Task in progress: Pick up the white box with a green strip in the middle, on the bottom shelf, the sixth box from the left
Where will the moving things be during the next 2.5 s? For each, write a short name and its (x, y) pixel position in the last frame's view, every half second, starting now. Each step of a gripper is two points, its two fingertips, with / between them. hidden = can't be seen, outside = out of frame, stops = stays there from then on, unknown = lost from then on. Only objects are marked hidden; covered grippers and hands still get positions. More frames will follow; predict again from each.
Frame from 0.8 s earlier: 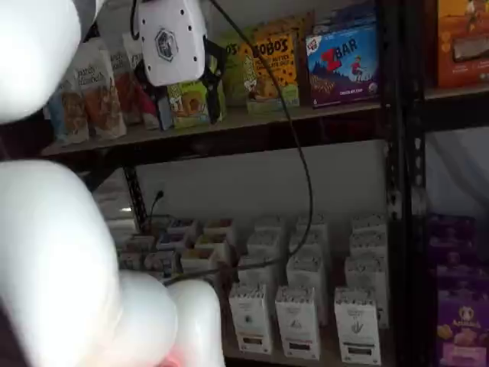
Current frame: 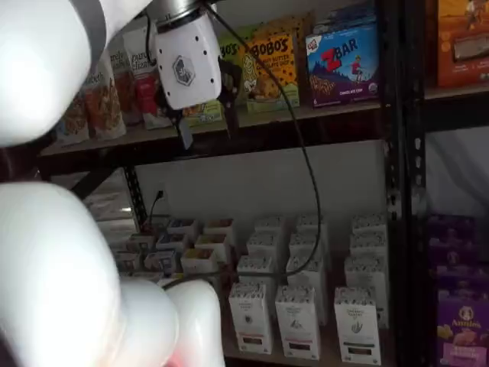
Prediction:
gripper: (189, 140)/(231, 130) (210, 174)/(251, 168) (233, 225)/(271, 221) (245, 265)/(281, 263) (251, 293)/(286, 293) (265, 305)/(298, 304)

